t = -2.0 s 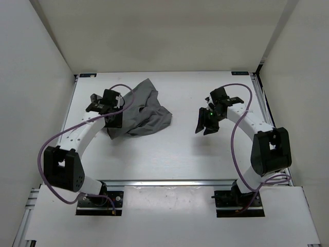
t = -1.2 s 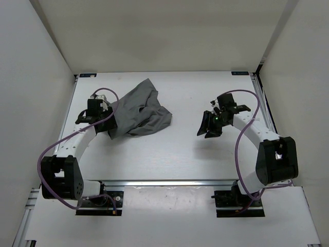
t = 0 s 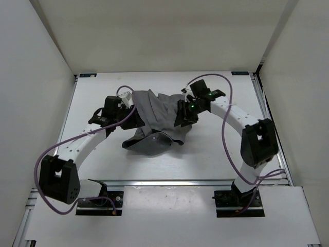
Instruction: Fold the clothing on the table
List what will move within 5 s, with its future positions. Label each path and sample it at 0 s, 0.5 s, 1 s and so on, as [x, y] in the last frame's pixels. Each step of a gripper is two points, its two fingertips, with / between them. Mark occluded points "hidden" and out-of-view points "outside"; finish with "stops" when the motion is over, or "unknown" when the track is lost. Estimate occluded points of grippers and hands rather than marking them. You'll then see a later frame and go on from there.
grey pleated skirt: [157, 121] [157, 120] [145, 116] [145, 117] [145, 119] [146, 119] [148, 120] [156, 125] stops
robot's left gripper: [139, 125]/[145, 124] [148, 148]/[151, 147] [154, 154]/[156, 153] [165, 147]/[167, 146] [172, 146]/[174, 145] [172, 146]/[174, 145] [169, 143]/[171, 142] [177, 127]/[183, 128] [178, 138]/[185, 140] [175, 137]/[181, 139] [176, 135]/[182, 137]
robot's right gripper: [175, 125]/[181, 126] [176, 135]/[177, 135] [171, 104]/[177, 105] [175, 137]/[181, 139] [171, 133]/[176, 135] [168, 132]/[175, 133] [181, 136]/[181, 136] [190, 141]/[190, 141] stops

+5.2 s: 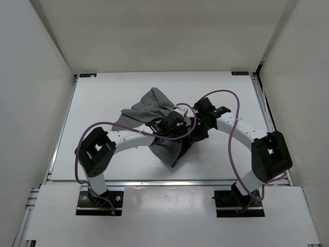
grey pleated skirt: [157, 126] [157, 126] [158, 125] [161, 124] [162, 121] [158, 122] [168, 133] [176, 130] [179, 119] [182, 135] [183, 139]
robot's left gripper: [176, 135]/[182, 137] [178, 134]/[184, 136] [179, 135]/[179, 135] [158, 117]/[158, 117] [139, 113]/[139, 113] [124, 101]/[124, 101] [136, 97]/[136, 97] [141, 60]/[141, 60] [135, 141]/[139, 142] [143, 128]/[145, 128] [151, 138]/[151, 138]
robot's right gripper: [190, 142]/[190, 142] [189, 143]/[189, 143] [189, 142]/[189, 142] [198, 140]/[198, 140] [206, 126]/[206, 126] [205, 117]/[205, 117] [210, 104]/[210, 104] [216, 56]/[216, 56] [210, 149]/[215, 150] [214, 137]/[214, 137] [210, 148]/[210, 148]

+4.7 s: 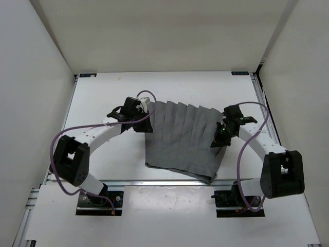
grey pleated skirt: [184, 139] [181, 134] [174, 120] [174, 120] [174, 120] [174, 120] [174, 120] [173, 119] [173, 119] [174, 121] [178, 125]
robot's left gripper: [152, 131]/[152, 131] [149, 136]/[149, 136] [136, 118]/[142, 117] [134, 135]/[144, 134] [139, 150]/[147, 149] [149, 150]/[149, 150] [149, 151]/[149, 151] [148, 151]/[148, 151] [148, 151]/[148, 151] [146, 150]/[146, 150] [145, 150]/[145, 150]
robot's right gripper: [211, 146]/[211, 146] [205, 134]/[205, 134] [202, 111]/[206, 112] [215, 137]/[221, 140] [217, 141]/[224, 145] [216, 145]/[222, 149] [210, 144]/[215, 149] [216, 135]/[220, 140] [209, 140]/[213, 145] [210, 146]/[210, 146] [214, 154]/[214, 154]

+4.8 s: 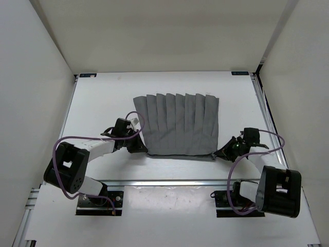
grey pleated skirt: [179, 126] [177, 122] [172, 124] [166, 128] [178, 131] [176, 132] [173, 133] [170, 135] [169, 136] [171, 135] [173, 134]
robot's left gripper: [146, 150]/[146, 150] [146, 141]/[146, 141] [133, 140]/[133, 140] [135, 134]/[135, 134] [144, 126]/[144, 126] [135, 140]/[135, 140] [130, 143]/[130, 143] [132, 134]/[132, 134] [126, 121]/[130, 119] [143, 117]/[143, 117] [144, 139]/[144, 139]
robot's right gripper: [216, 154]/[216, 154] [215, 142]/[215, 142] [211, 152]/[211, 153] [208, 126]/[208, 126] [213, 148]/[213, 148] [212, 156]/[212, 156] [208, 157]/[208, 157] [204, 136]/[204, 136] [203, 119]/[206, 121] [208, 110]/[218, 113] [219, 136]/[228, 143]

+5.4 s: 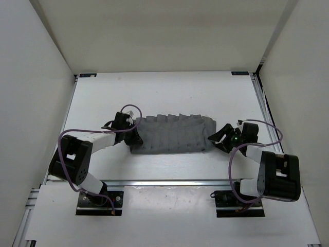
grey pleated skirt: [173, 134] [173, 134] [177, 133] [178, 132] [168, 132] [163, 132] [159, 132] stops
robot's left gripper: [142, 142]/[142, 142] [142, 142]/[142, 142] [148, 143]/[148, 143] [158, 143]/[158, 143] [153, 140]/[153, 140] [148, 139]/[148, 139] [143, 111]/[143, 111] [153, 142]/[153, 142] [147, 149]/[147, 149] [155, 134]/[155, 134] [151, 144]/[151, 144]
robot's right gripper: [209, 137]/[215, 144] [204, 140]/[205, 140] [216, 136]/[216, 136] [197, 122]/[197, 122] [160, 130]/[160, 130] [149, 133]/[151, 134] [165, 113]/[167, 113] [178, 115]/[179, 115] [177, 121]/[178, 121] [170, 133]/[170, 134] [173, 134]/[174, 135]

